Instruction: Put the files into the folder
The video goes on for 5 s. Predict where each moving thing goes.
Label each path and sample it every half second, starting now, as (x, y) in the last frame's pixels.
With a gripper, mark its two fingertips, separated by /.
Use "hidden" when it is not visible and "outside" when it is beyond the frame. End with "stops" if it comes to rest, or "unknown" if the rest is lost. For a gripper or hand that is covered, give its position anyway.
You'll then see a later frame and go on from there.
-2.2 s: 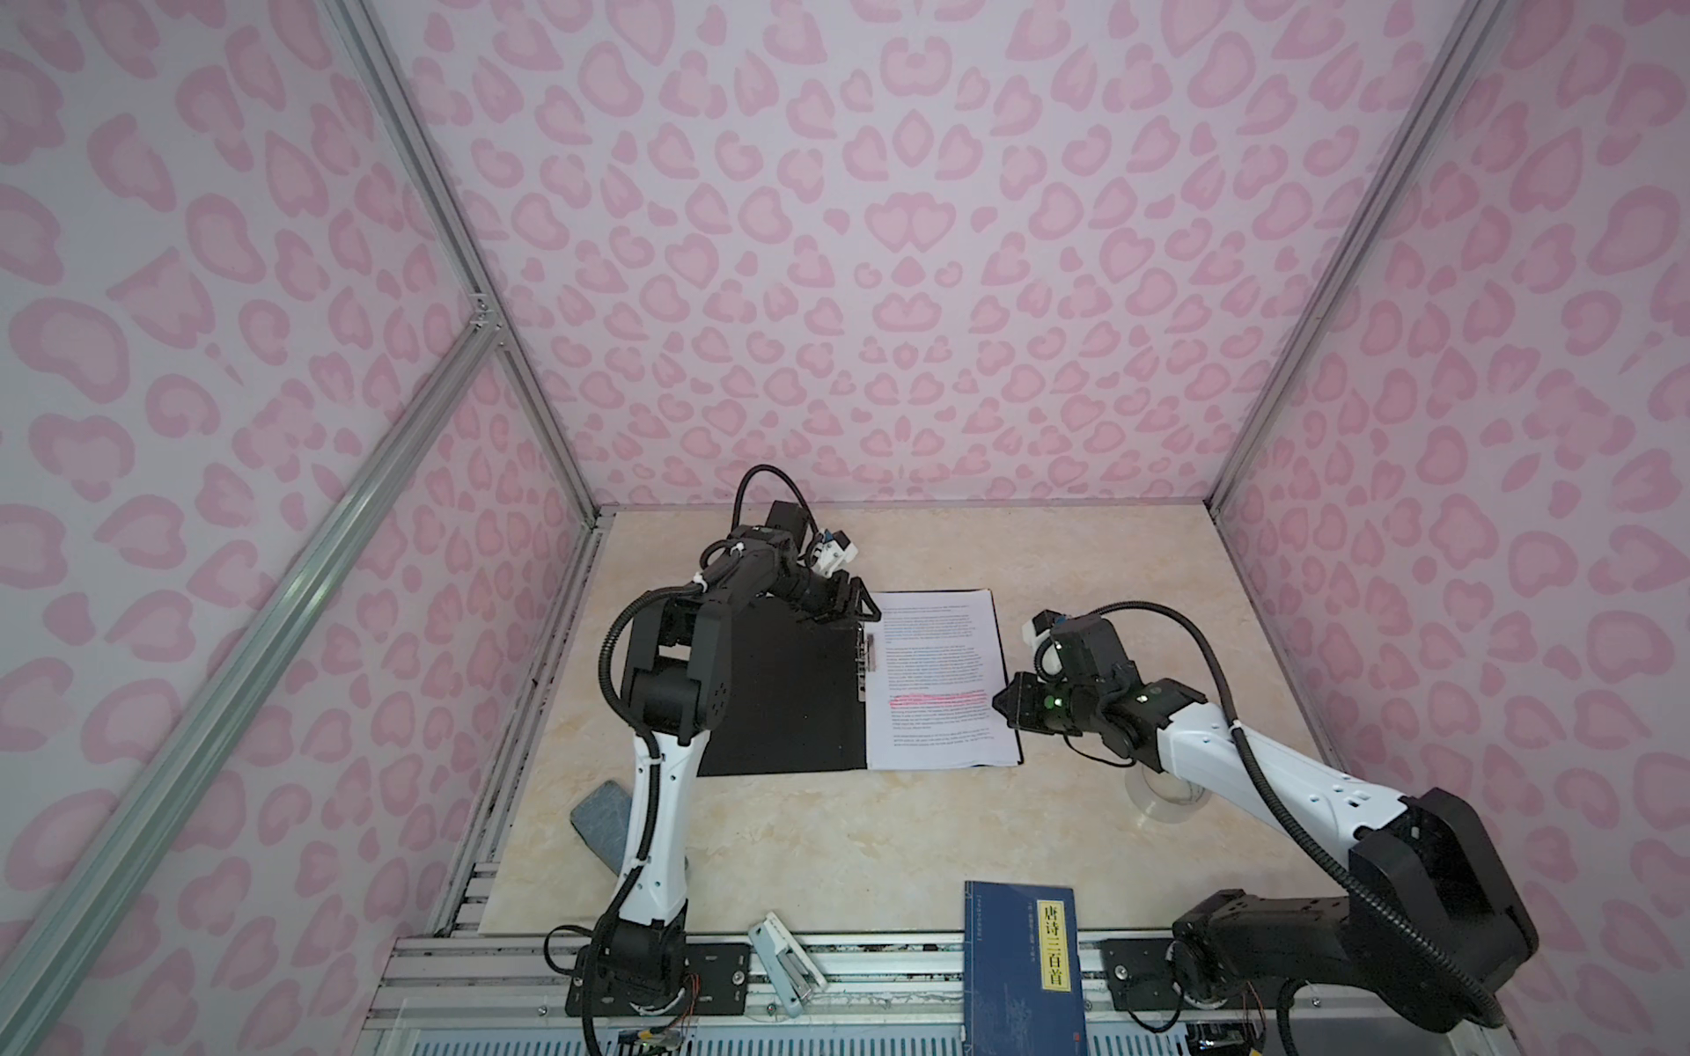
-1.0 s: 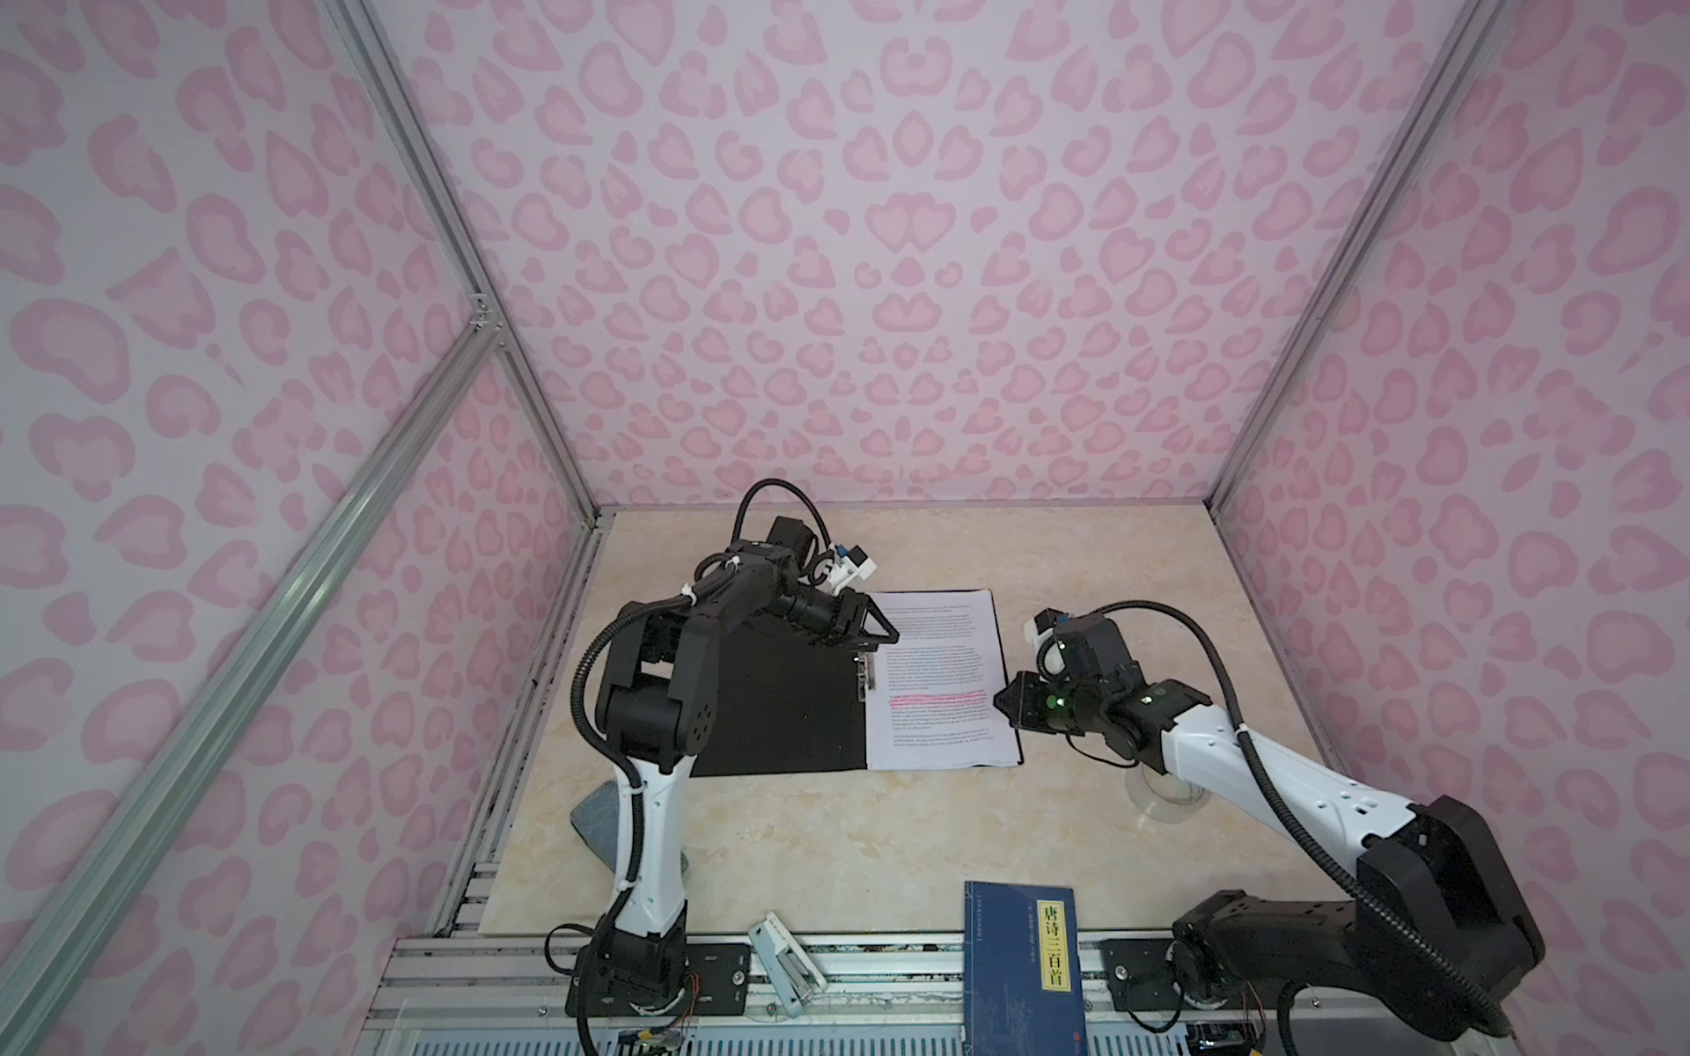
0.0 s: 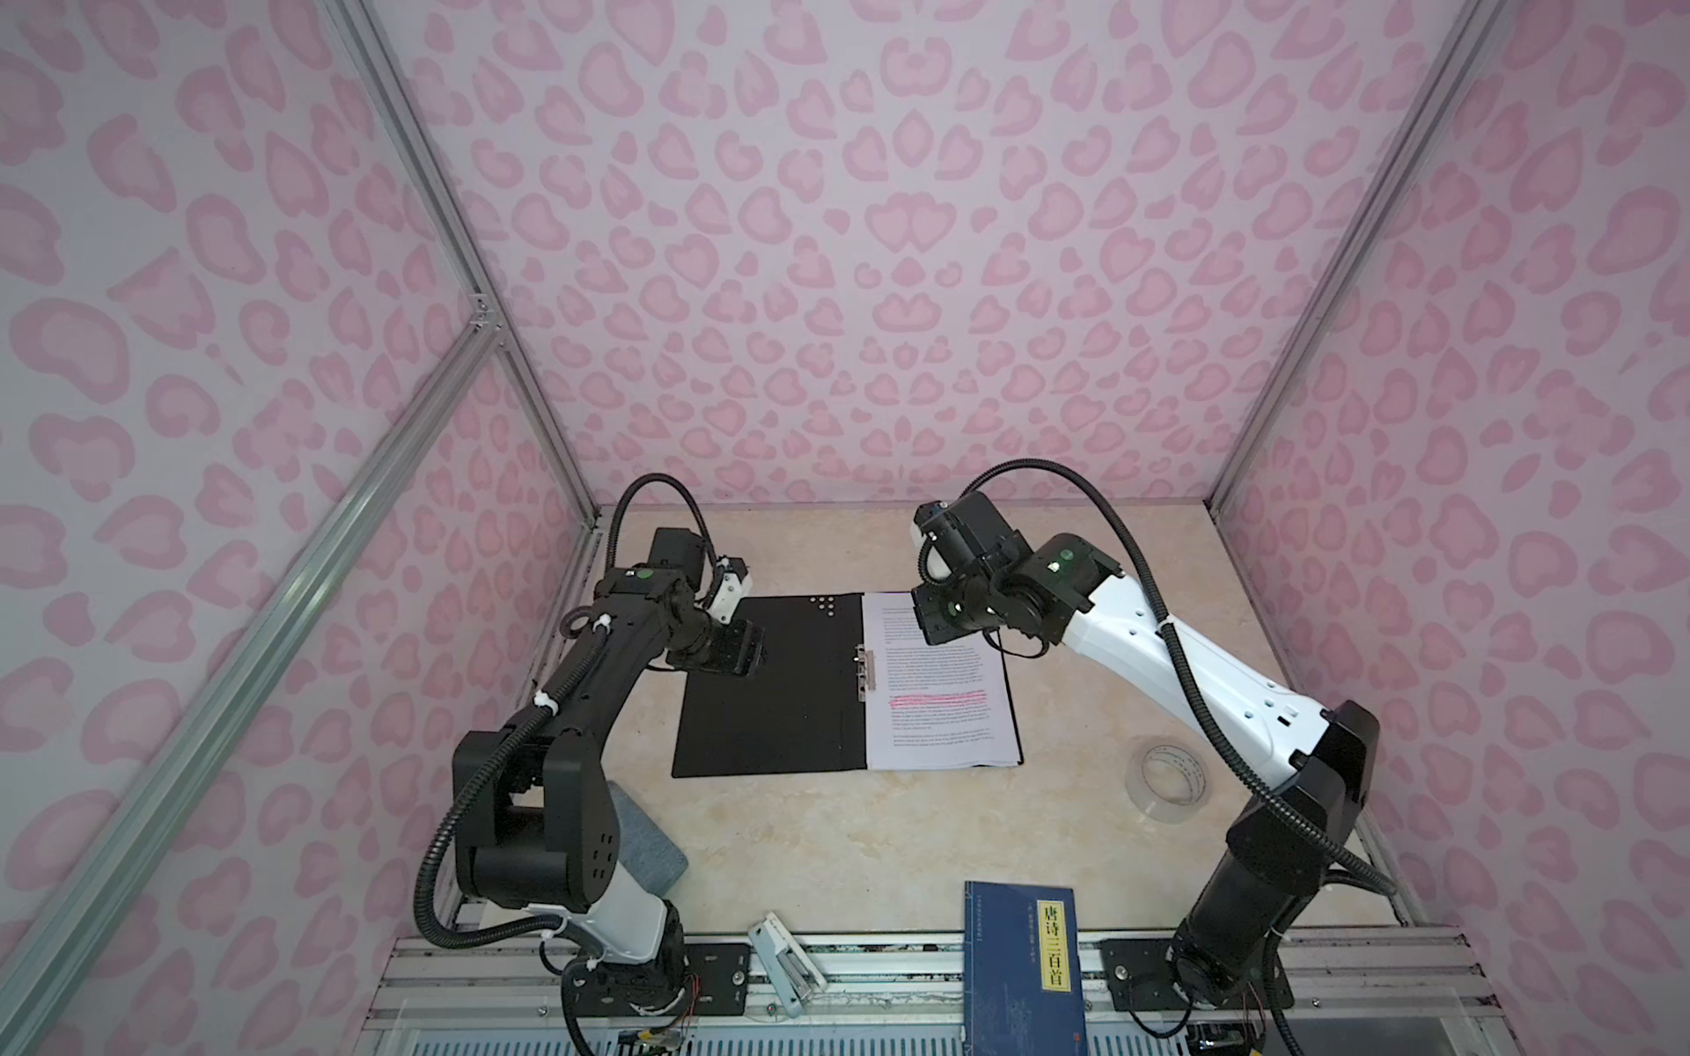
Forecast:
robot's right gripper: (921, 612)/(936, 608) (885, 586)/(897, 581) (831, 613)/(839, 609) (847, 655)/(854, 651) (854, 659)/(861, 655) (846, 652)/(853, 647) (850, 658)/(856, 654) (855, 661)/(861, 657) (858, 667)/(863, 664) stops

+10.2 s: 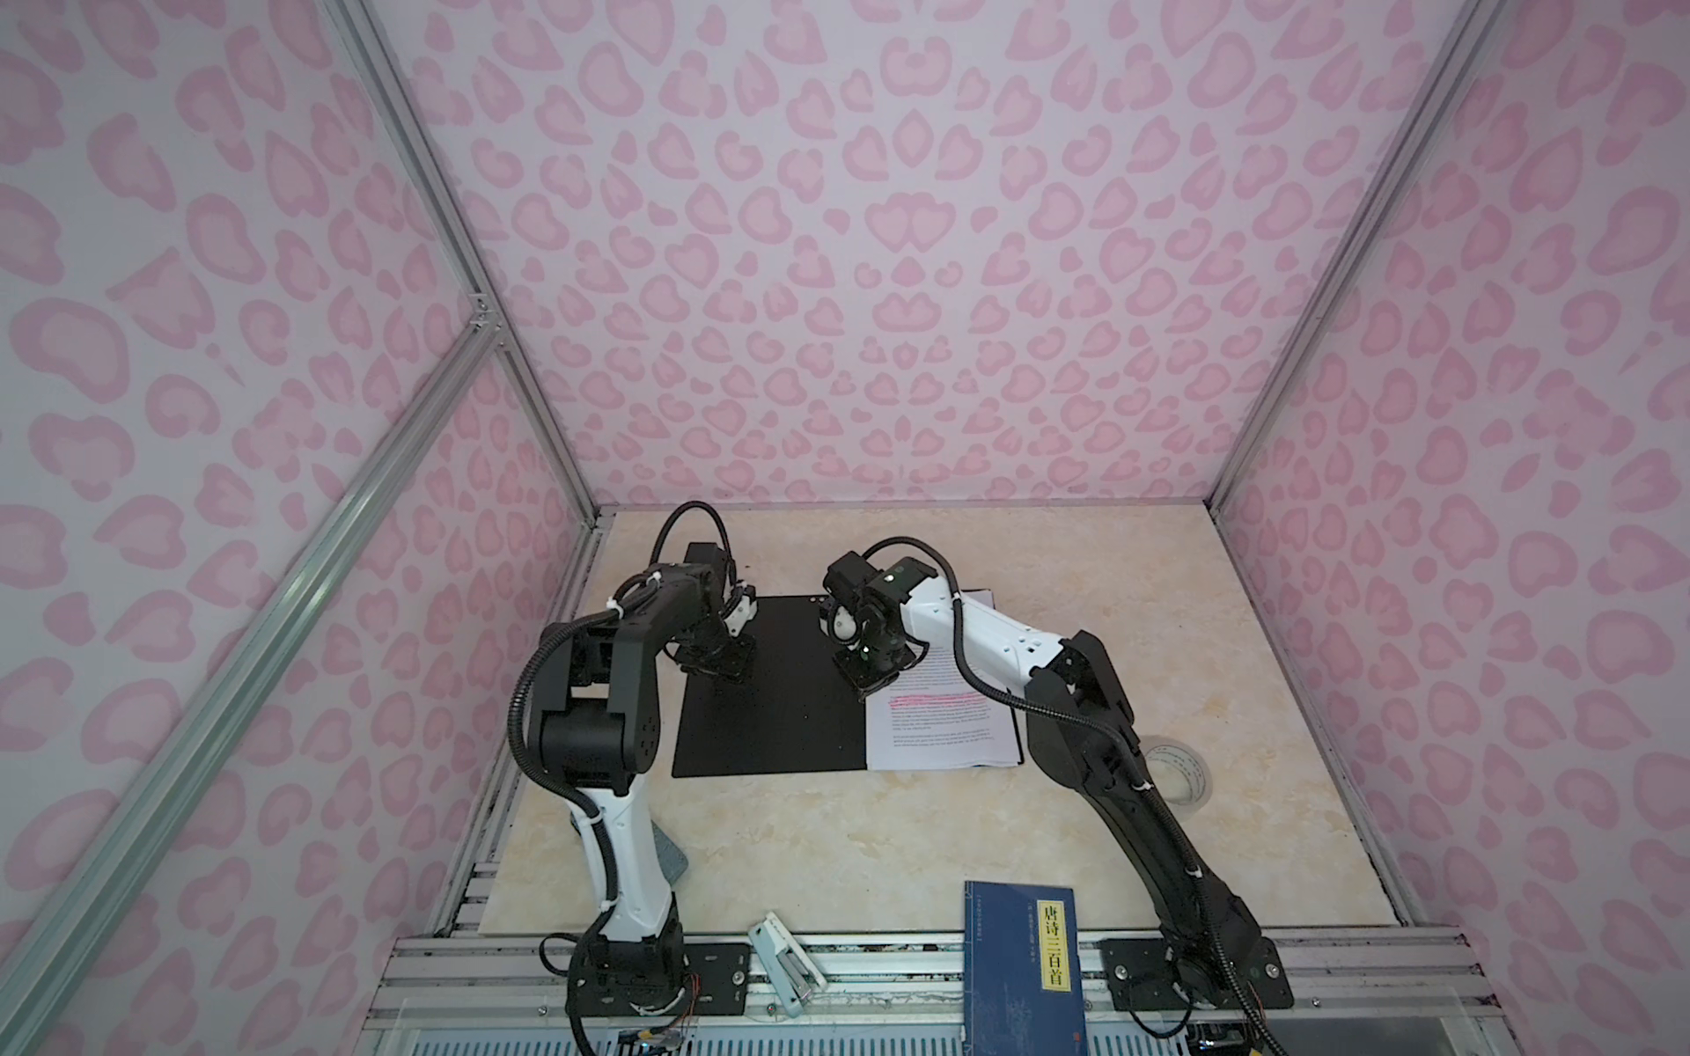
robot's left gripper: (717, 677)/(747, 684) (717, 677)/(747, 684) (717, 676)/(748, 683) (714, 667)/(749, 675) (680, 652)/(725, 648) (677, 674)/(721, 663) (668, 690)/(711, 680) (686, 697)/(723, 685) (708, 699)/(741, 685) stops
robot's right gripper: (862, 695)/(864, 694) (867, 703)/(867, 702) (859, 690)/(861, 689) (851, 664)/(858, 660) (978, 599)/(1007, 601) (1042, 648)/(1070, 659) (1027, 660)/(1053, 670) (1022, 664)/(1047, 673) (1017, 664)/(1042, 673) (1004, 669)/(1028, 677) (1003, 672)/(1028, 680)

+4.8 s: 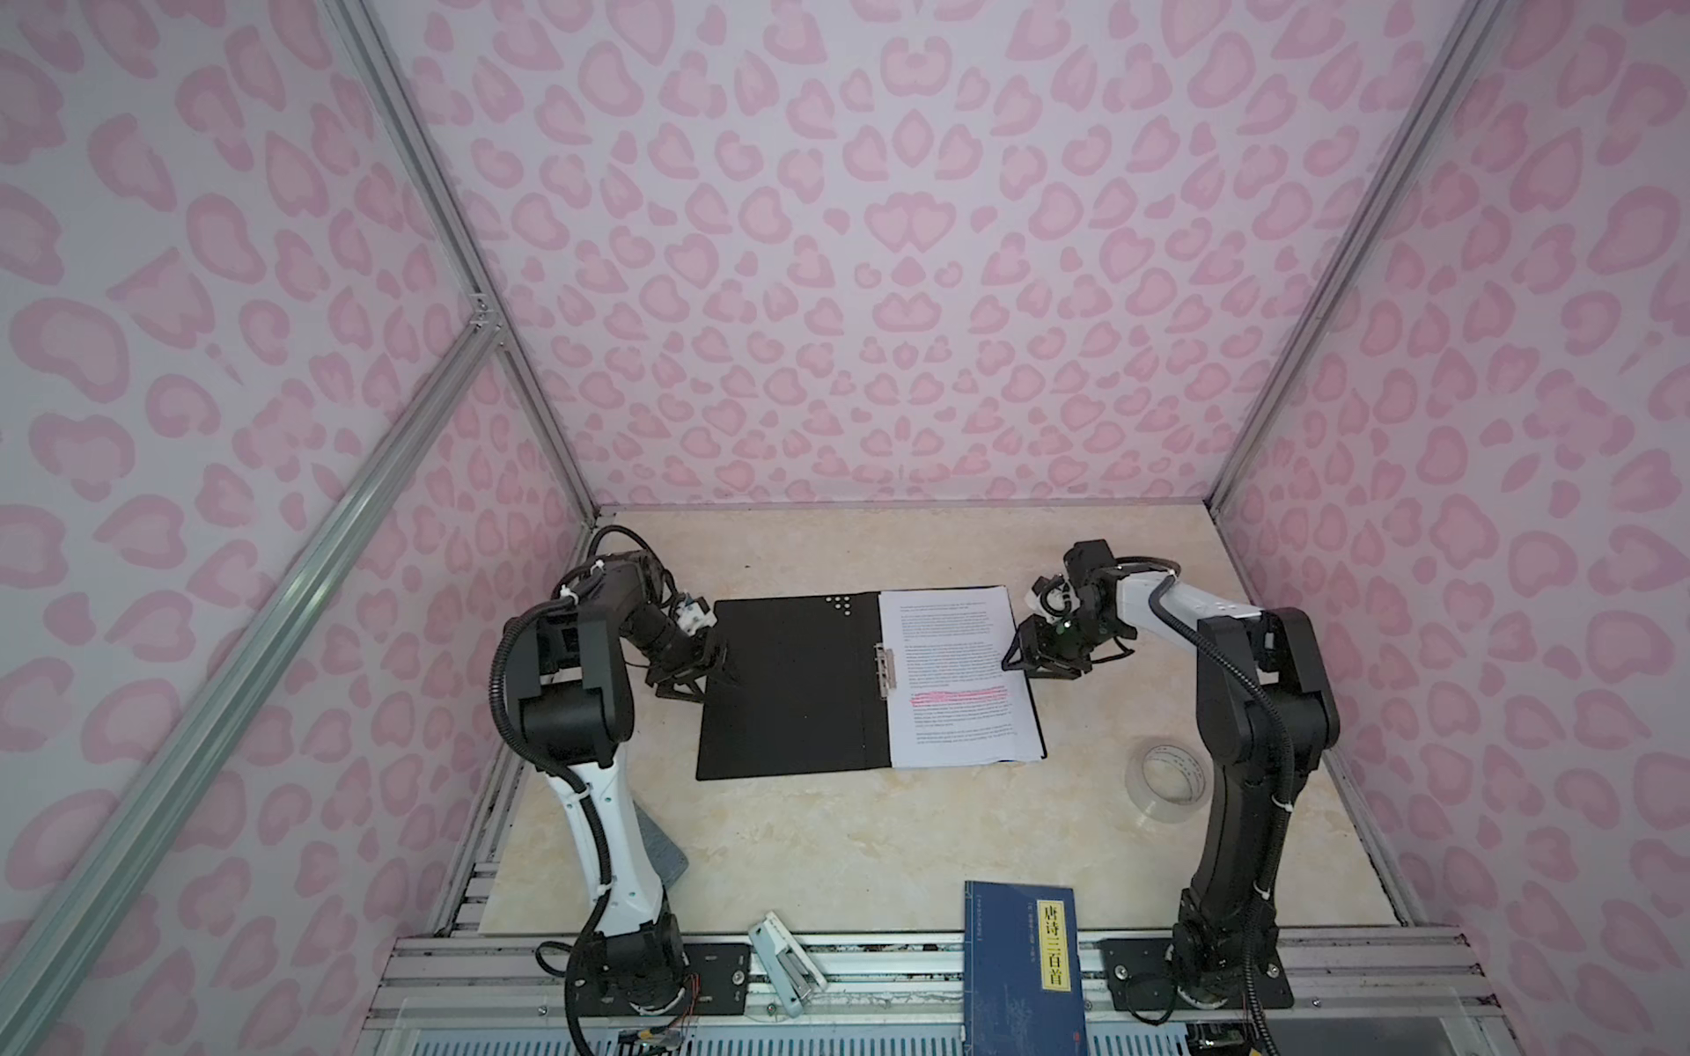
grey folder with black interior: (869, 684) (866, 681) (866, 681) (871, 678) (877, 678) (883, 678) (888, 678) (887, 675) (879, 673) (886, 671) (900, 668)
robot's left gripper: (702, 702)/(739, 688) (706, 693)/(739, 681) (706, 692)/(738, 681) (713, 693)/(741, 681) (718, 689)/(743, 676) (726, 686)/(748, 671) (731, 680)/(750, 665) (737, 673)/(753, 657) (750, 655)/(760, 637) (751, 647)/(761, 628) (788, 625)/(802, 612)

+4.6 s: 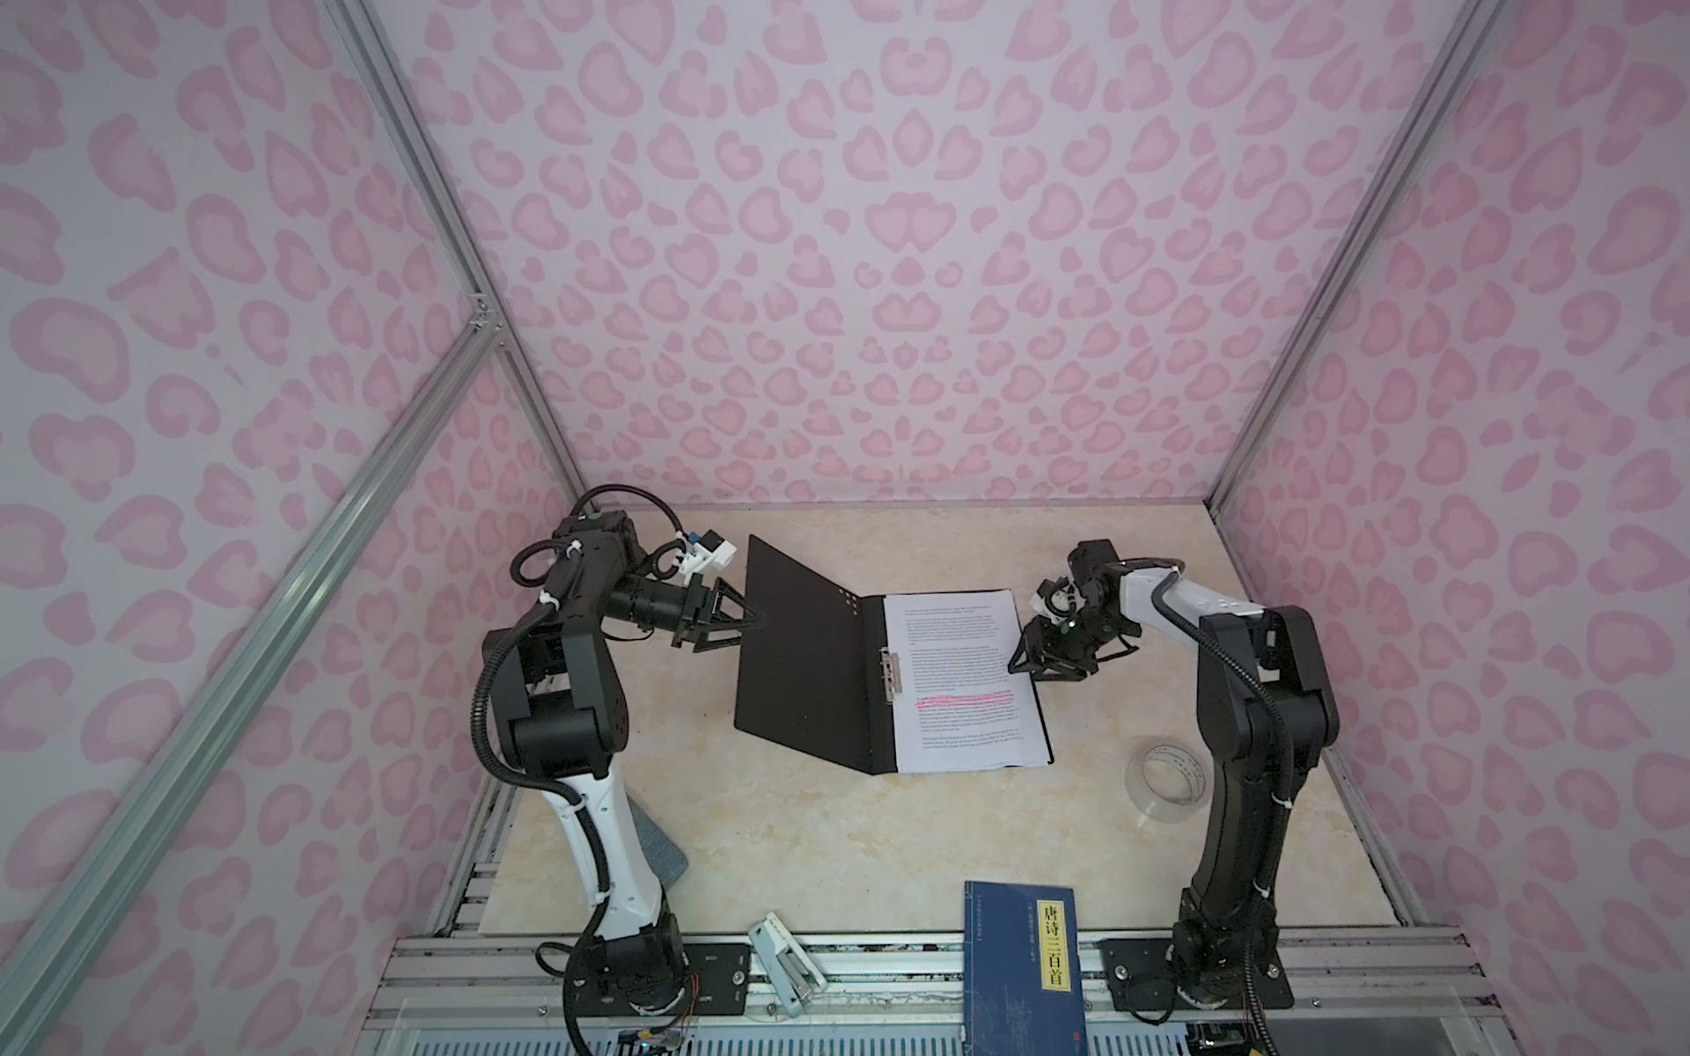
grey folder with black interior: (887, 671) (906, 667) (926, 665) (939, 665) (946, 665) (949, 665) (950, 665) (951, 665) (953, 667) stops
robot's left gripper: (755, 638)/(765, 621) (797, 620)/(812, 608) (834, 610)/(854, 603) (859, 609)/(881, 603) (888, 608)/(911, 602) (914, 614)/(938, 610) (924, 618)/(950, 614) (923, 617)/(950, 613) (881, 616)/(906, 611) (840, 653)/(865, 644) (839, 656)/(865, 646)
robot's right gripper: (1011, 675)/(1035, 683) (1015, 670)/(1039, 680) (1038, 665)/(1064, 674) (1021, 615)/(1042, 627) (985, 596)/(1000, 611) (968, 585)/(979, 601) (967, 564)/(972, 583) (969, 558)/(972, 577) (972, 575)/(980, 593) (991, 622)/(1009, 634) (1017, 648)/(1041, 658)

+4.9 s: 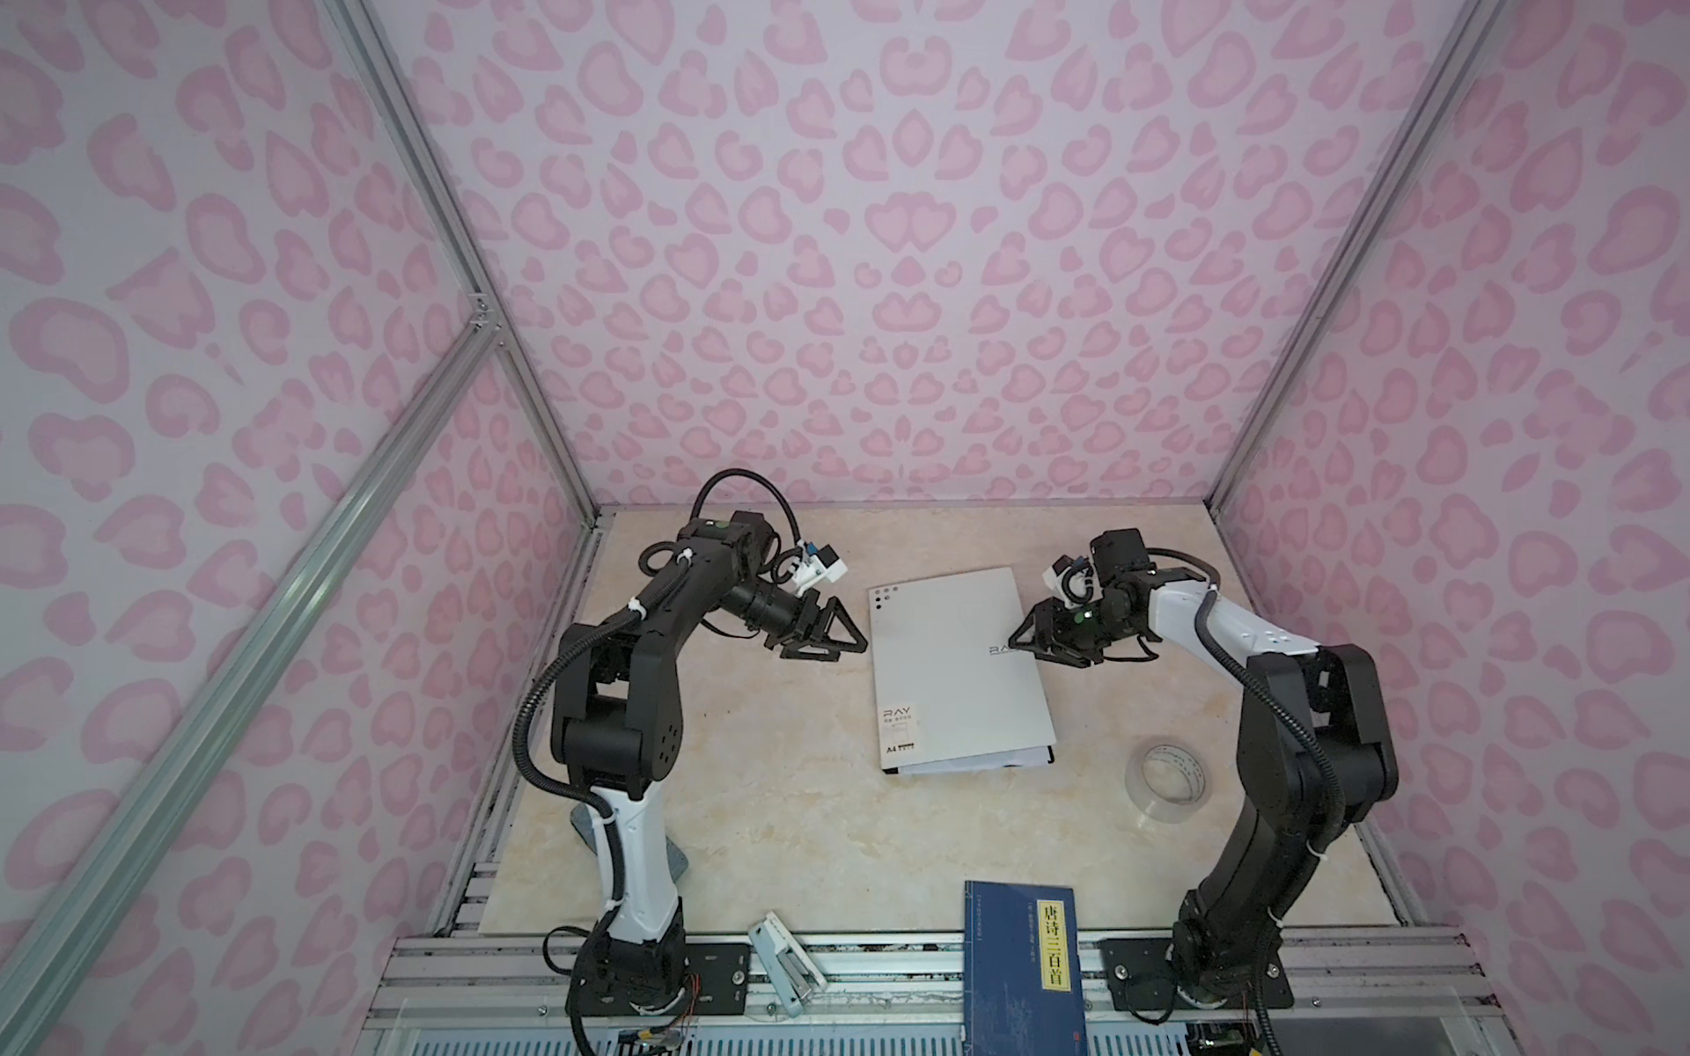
grey folder with black interior: (959, 676) (959, 680) (959, 681) (951, 679) (926, 674) (890, 668) stops
robot's left gripper: (839, 656)/(864, 647) (834, 667)/(862, 658) (833, 675)/(863, 667) (803, 654)/(836, 645) (782, 649)/(814, 638) (762, 644)/(798, 634) (727, 621)/(770, 613) (662, 619)/(719, 605) (645, 622)/(705, 611) (647, 661)/(707, 652) (653, 656)/(715, 653)
robot's right gripper: (1010, 643)/(1033, 653) (1030, 668)/(1056, 676) (1022, 690)/(1048, 697) (1007, 697)/(1031, 701) (984, 688)/(1008, 689) (946, 682)/(969, 682) (960, 649)/(986, 651) (1021, 597)/(1076, 598) (1145, 620)/(1209, 636) (1155, 652)/(1217, 673) (1134, 657)/(1198, 669)

